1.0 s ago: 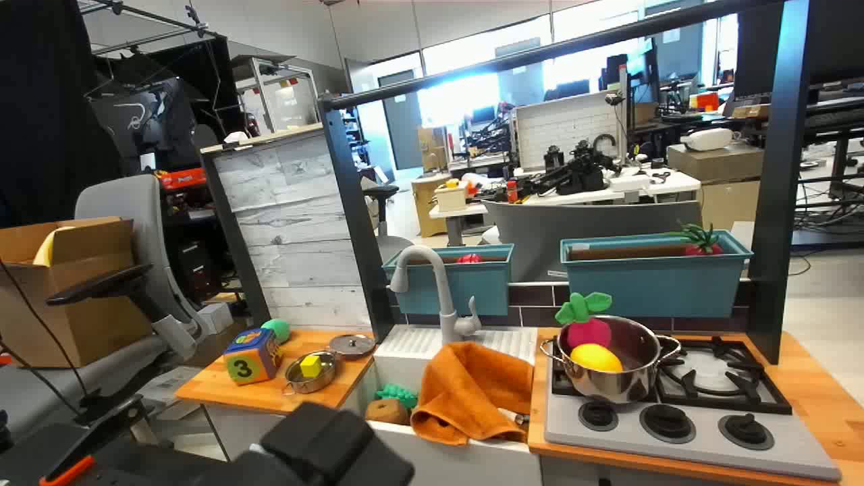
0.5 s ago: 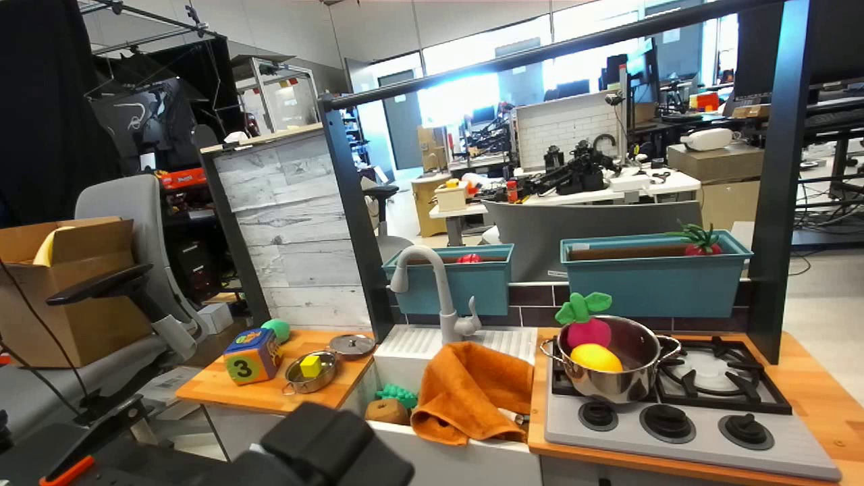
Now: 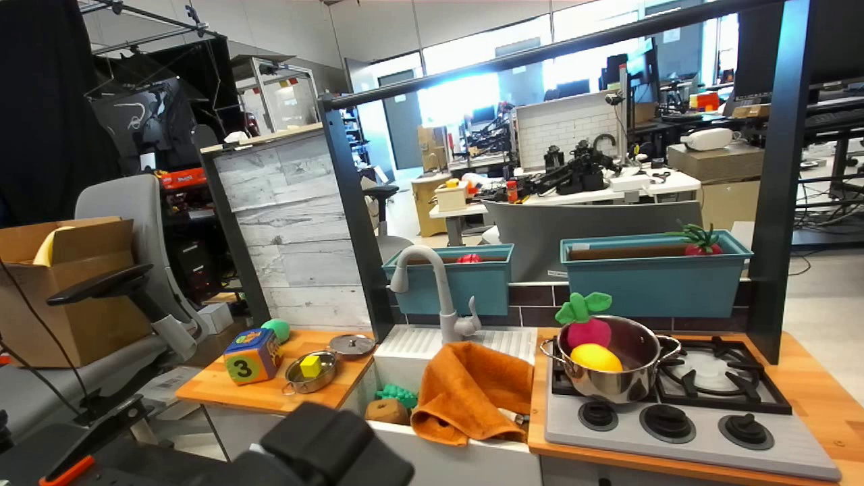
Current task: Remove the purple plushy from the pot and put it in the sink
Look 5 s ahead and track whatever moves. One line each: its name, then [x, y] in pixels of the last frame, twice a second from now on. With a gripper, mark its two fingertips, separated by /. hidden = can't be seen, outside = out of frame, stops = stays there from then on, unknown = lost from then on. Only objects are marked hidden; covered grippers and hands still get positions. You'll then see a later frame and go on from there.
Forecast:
gripper: outside outside/[339, 41] [483, 71]/[410, 106] [516, 134]/[453, 163] [574, 202]/[501, 227] [620, 245]/[541, 260] [591, 247]/[529, 256] [578, 271]/[521, 275] [591, 287]/[531, 288] [598, 320]/[538, 316] [593, 317]/[558, 314]

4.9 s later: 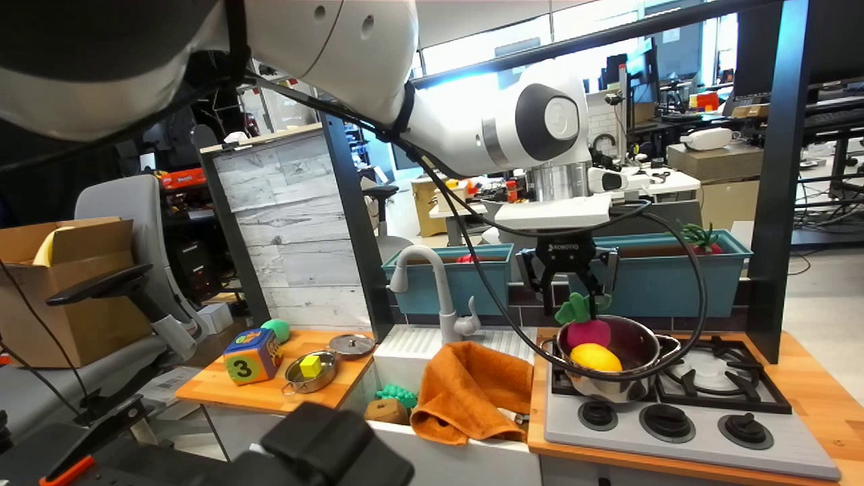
purple radish plushy with green leaves: [586, 325] [591, 327] [616, 314] [611, 287] [568, 270] [520, 278] [495, 277] [487, 270] [480, 295] [505, 380] [512, 401]
gripper: [595, 317]/[551, 314] [588, 319]/[579, 318] [612, 310]/[608, 310] [624, 272]/[620, 272] [562, 256]/[559, 257] [515, 267]/[512, 268] [492, 266]/[489, 267] [484, 255]/[481, 257] [479, 281]/[472, 285] [494, 272]/[458, 290] [505, 281]/[443, 304]

